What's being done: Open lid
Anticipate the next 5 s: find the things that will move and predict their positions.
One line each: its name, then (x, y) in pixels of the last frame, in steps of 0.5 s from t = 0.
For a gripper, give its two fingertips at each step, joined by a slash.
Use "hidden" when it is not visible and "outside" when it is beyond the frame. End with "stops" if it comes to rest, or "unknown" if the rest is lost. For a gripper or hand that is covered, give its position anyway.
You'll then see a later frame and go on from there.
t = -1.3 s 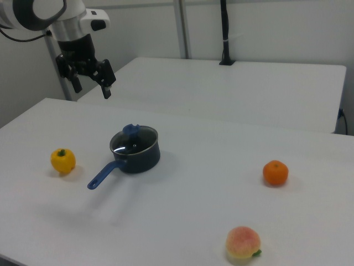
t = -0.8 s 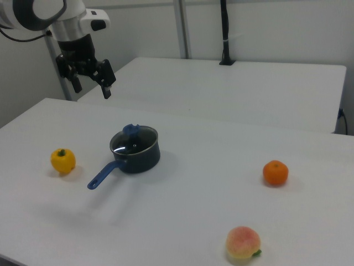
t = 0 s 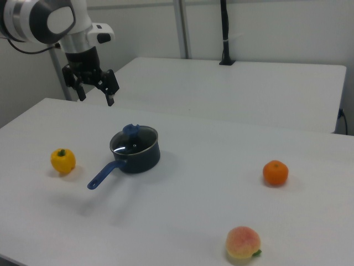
glass lid with blue knob: (134, 140) (134, 140) (134, 140) (134, 140) (134, 140) (134, 138) (132, 130) (129, 124) (116, 148) (103, 171) (93, 194)
gripper: (111, 104)/(85, 100) (116, 103)/(93, 98) (129, 112)/(109, 107) (140, 121)/(121, 117) (142, 132)/(123, 129) (140, 135)/(127, 134) (140, 135)/(127, 134) (136, 119)/(123, 118) (130, 107)/(116, 107) (117, 129)/(99, 130) (107, 187)/(87, 186)

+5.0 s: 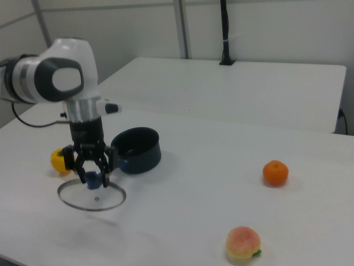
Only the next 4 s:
glass lid with blue knob: (92, 193) (105, 205) (114, 211) (118, 211) (121, 211) (123, 213) stops
gripper: (107, 182)/(88, 181) (116, 205)/(97, 204) (128, 209)/(111, 207) (129, 206)/(113, 204) (132, 205)/(111, 202) (138, 189)/(114, 185) (130, 133)/(108, 125) (107, 104)/(87, 93) (103, 99)/(80, 91)

